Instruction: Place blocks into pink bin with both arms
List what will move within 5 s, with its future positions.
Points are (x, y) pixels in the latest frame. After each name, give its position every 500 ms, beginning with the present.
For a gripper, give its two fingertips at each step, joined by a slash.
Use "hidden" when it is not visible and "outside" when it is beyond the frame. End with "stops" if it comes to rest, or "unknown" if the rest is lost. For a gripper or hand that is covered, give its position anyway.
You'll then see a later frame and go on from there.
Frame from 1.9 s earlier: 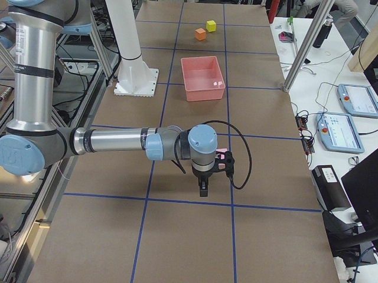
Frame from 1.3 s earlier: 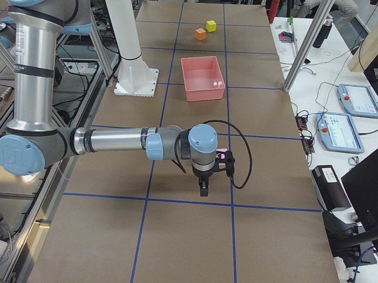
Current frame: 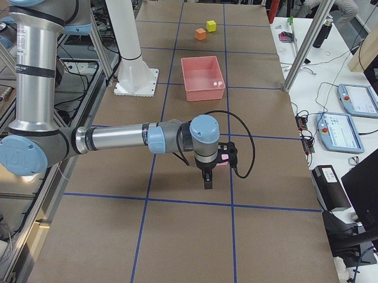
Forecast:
orange block: (200, 34) (200, 34) (200, 34) (200, 34) (200, 34) (199, 34) (200, 29) (205, 21) (210, 17) (210, 19) (209, 22)
robot's left gripper: outside/(213, 3) (206, 12)/(210, 16) (201, 23)/(205, 29) (198, 27)/(202, 33) (197, 28)/(201, 34) (197, 29)/(201, 35) (197, 26)/(200, 30) (203, 18)/(206, 21) (208, 15)/(212, 17) (207, 16)/(213, 18) (206, 20)/(212, 22)
robot's right gripper: (206, 165)/(208, 185) (206, 163)/(209, 182) (205, 163)/(208, 183) (206, 161)/(209, 181) (207, 160)/(209, 180) (207, 160)/(209, 180) (211, 153)/(213, 172) (211, 137)/(212, 155) (209, 138)/(209, 154) (204, 145)/(204, 160) (201, 151)/(201, 166)

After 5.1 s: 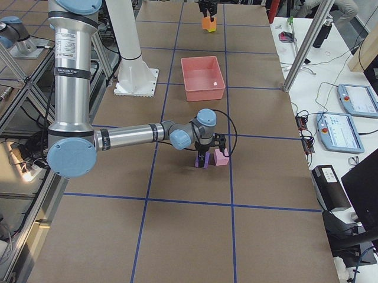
orange block: (209, 23) (206, 39) (204, 54) (203, 68) (205, 77) (206, 85) stops
purple block: (202, 160) (204, 155) (206, 150) (211, 137) (219, 104) (225, 74) (214, 67) (203, 60) (198, 65) (193, 70) (191, 72)
robot's left gripper: (205, 21)/(211, 22) (203, 30)/(209, 32) (201, 49)/(206, 52) (198, 64)/(204, 69) (197, 53)/(203, 60) (210, 24)/(213, 32) (215, 11)/(217, 18) (211, 12)/(213, 19) (209, 14)/(211, 20) (209, 16)/(211, 23) (210, 18)/(212, 24)
robot's right gripper: (201, 152)/(201, 166) (200, 153)/(200, 166) (202, 151)/(202, 160) (209, 135)/(209, 145) (220, 104)/(221, 115) (223, 66)/(223, 76) (208, 57)/(208, 65) (201, 57)/(202, 64) (200, 52)/(200, 61) (203, 48)/(203, 59) (212, 47)/(212, 59)

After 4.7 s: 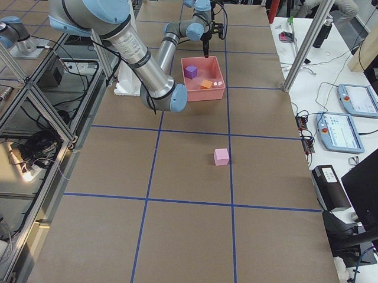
yellow block: hidden hidden hidden hidden (213, 25) (218, 19) (220, 16) (220, 17) (220, 18) (215, 29) (209, 41)
pink block: (221, 157) (221, 157) (221, 157) (221, 157) (221, 157) (221, 157) (221, 157) (221, 157) (221, 157) (224, 152) (226, 147)
robot's left gripper: (209, 16)/(211, 23) (211, 19)/(214, 25) (211, 20)/(214, 26) (210, 21)/(213, 28) (210, 25)/(212, 29) (214, 19)/(217, 23) (219, 14)/(223, 18) (218, 17)/(222, 21) (218, 17)/(222, 21) (217, 19)/(221, 23) (207, 34)/(212, 37)
robot's right gripper: (206, 47)/(207, 57) (216, 50)/(217, 61) (221, 57)/(222, 69) (228, 68)/(231, 79) (231, 88)/(235, 99) (230, 112)/(236, 124) (233, 137)/(241, 150) (230, 147)/(237, 161) (225, 147)/(230, 162) (220, 147)/(224, 160) (221, 148)/(224, 157)

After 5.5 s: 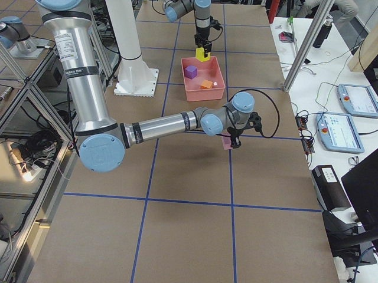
yellow block: (203, 54) (202, 61) (202, 68) (202, 73) stops
pink block: (229, 141) (224, 116) (219, 90) (209, 73) (200, 71) (198, 74) (198, 80) stops
robot's left gripper: (200, 53)/(205, 57) (201, 62)/(208, 68) (200, 49)/(205, 57) (214, 22)/(216, 30) (220, 6)/(221, 14) (219, 5)/(219, 13) (217, 4)/(217, 12) outside/(218, 7) outside outside outside
robot's right gripper: (229, 136)/(232, 146) (235, 114)/(237, 125) (229, 84)/(231, 94) (211, 71)/(212, 79) (199, 70)/(200, 78) (200, 62)/(200, 71) (208, 64)/(207, 75) (225, 94)/(227, 106) (228, 140)/(235, 157) (214, 175)/(219, 195) (212, 182)/(216, 203)

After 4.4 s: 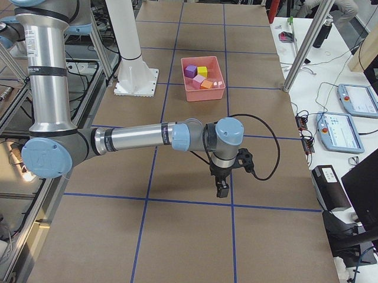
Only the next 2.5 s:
robot's right gripper: (214, 174)/(220, 193) (212, 182)/(216, 203) (209, 182)/(212, 204) (202, 181)/(204, 203) (197, 180)/(198, 202) (196, 181)/(197, 203)

